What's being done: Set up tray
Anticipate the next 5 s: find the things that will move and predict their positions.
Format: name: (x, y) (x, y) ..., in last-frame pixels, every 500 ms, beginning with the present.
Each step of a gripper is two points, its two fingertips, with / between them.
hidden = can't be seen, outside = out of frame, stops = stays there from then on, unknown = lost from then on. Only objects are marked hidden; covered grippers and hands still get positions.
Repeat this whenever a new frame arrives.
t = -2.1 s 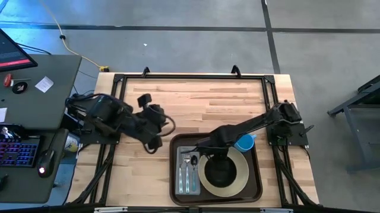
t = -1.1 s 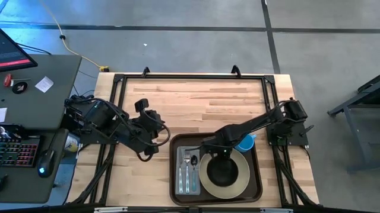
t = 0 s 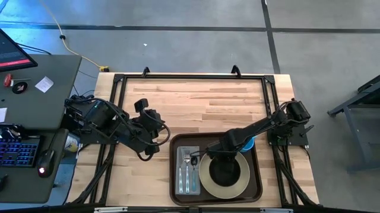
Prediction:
black bowl: (224, 170) (224, 170) (224, 170) (224, 170) (224, 170) (223, 169) (221, 167) (218, 165) (212, 158) (206, 151) (204, 149)
dark brown tray: (216, 169) (216, 169) (216, 169) (216, 169) (216, 169) (215, 168) (212, 165) (209, 163) (203, 156) (197, 149) (195, 147)
beige plate: (224, 172) (224, 172) (224, 172) (224, 172) (224, 172) (223, 171) (221, 169) (218, 167) (212, 160) (206, 153) (205, 151)
blue cup: (244, 142) (244, 142) (244, 142) (244, 142) (244, 142) (243, 141) (241, 139) (239, 137) (235, 133) (230, 128) (229, 127)
gray napkin: (188, 170) (188, 170) (188, 170) (188, 170) (188, 170) (187, 169) (184, 167) (182, 164) (177, 155) (172, 147) (170, 145)
metal knife: (180, 170) (180, 170) (180, 170) (180, 170) (180, 170) (180, 169) (177, 166) (175, 163) (170, 154) (165, 146) (164, 144)
metal fork: (187, 171) (187, 171) (187, 171) (187, 171) (187, 171) (186, 170) (184, 167) (181, 164) (176, 155) (172, 147) (170, 145)
metal spoon: (194, 172) (194, 172) (194, 172) (194, 172) (194, 172) (193, 170) (191, 168) (189, 165) (183, 156) (178, 149) (177, 147)
robot's left gripper: (164, 121)/(166, 127) (165, 120)/(166, 125) (170, 120)/(171, 124) (176, 128)/(177, 132) (177, 130)/(178, 136) (178, 132)/(179, 140) (178, 131)/(179, 137) (177, 127)/(177, 132) (171, 118)/(172, 122) (168, 109)/(169, 113) (163, 110)/(164, 114)
robot's right gripper: (227, 159)/(228, 157) (229, 159)/(230, 155) (231, 149)/(234, 145) (241, 151)/(243, 148) (243, 153)/(245, 150) (244, 153)/(247, 149) (243, 151)/(246, 148) (239, 147)/(242, 145) (238, 145)/(240, 142) (239, 146)/(242, 143) (246, 143)/(249, 140)

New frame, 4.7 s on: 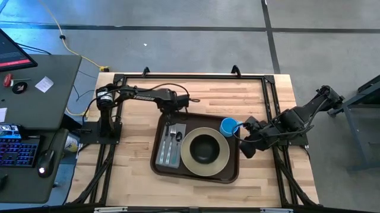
black bowl: (204, 149) (204, 149) (204, 149) (204, 149) (204, 149) (205, 148) (205, 146) (204, 145) (205, 142) (206, 140) (207, 138)
dark brown tray: (195, 147) (195, 147) (195, 147) (195, 147) (195, 147) (196, 146) (196, 145) (196, 143) (197, 141) (198, 139) (198, 137)
beige plate: (205, 151) (204, 151) (204, 151) (204, 151) (204, 151) (205, 150) (205, 148) (205, 147) (206, 145) (207, 143) (207, 141)
blue cup: (229, 127) (229, 126) (229, 126) (229, 126) (229, 126) (229, 125) (228, 122) (227, 120) (227, 119) (228, 117) (229, 115)
metal spoon: (177, 147) (177, 147) (176, 147) (176, 147) (176, 147) (177, 146) (176, 146) (176, 146) (177, 144) (178, 142) (179, 140)
robot's left gripper: (166, 109)/(167, 113) (161, 111)/(162, 115) (163, 108)/(164, 112) (165, 97)/(168, 101) (171, 94)/(174, 98) (170, 97)/(172, 100) stops
robot's right gripper: (240, 145)/(243, 142) (246, 145)/(250, 143) (242, 160)/(246, 159) (240, 154)/(244, 153) (236, 146)/(240, 146) (236, 145)/(240, 145) (236, 139)/(238, 139) (236, 136)/(237, 136) (237, 134)/(238, 134) (237, 132)/(239, 132) (237, 132)/(240, 132)

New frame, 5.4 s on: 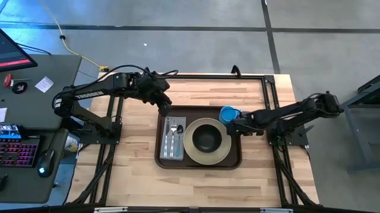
robot's left gripper: (168, 98)/(171, 102) (169, 98)/(172, 102) (166, 93)/(168, 97) (160, 103)/(161, 103) (159, 119)/(159, 119) (158, 124)/(158, 124) stops
robot's right gripper: (237, 132)/(240, 132) (237, 135)/(241, 135) (236, 135)/(240, 135) (243, 118)/(243, 118) (243, 118)/(243, 118) (234, 126)/(234, 126) (239, 119)/(239, 119) (240, 120)/(240, 120) (240, 120)/(240, 120) stops

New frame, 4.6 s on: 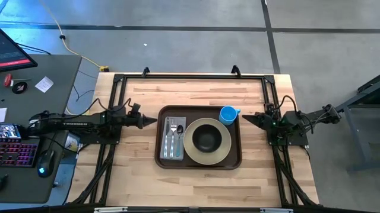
robot's left gripper: (157, 121)/(157, 121) (157, 122)/(157, 122) (155, 125)/(155, 125) (158, 119)/(158, 120) (158, 120)/(158, 121) (156, 121)/(156, 122) (153, 120)/(153, 121) (153, 130)/(152, 131) stops
robot's right gripper: (242, 116)/(242, 116) (240, 118)/(240, 118) (240, 118)/(240, 118) (238, 124)/(238, 124) (238, 123)/(238, 123) (237, 123)/(237, 123) (235, 127)/(235, 127) stops

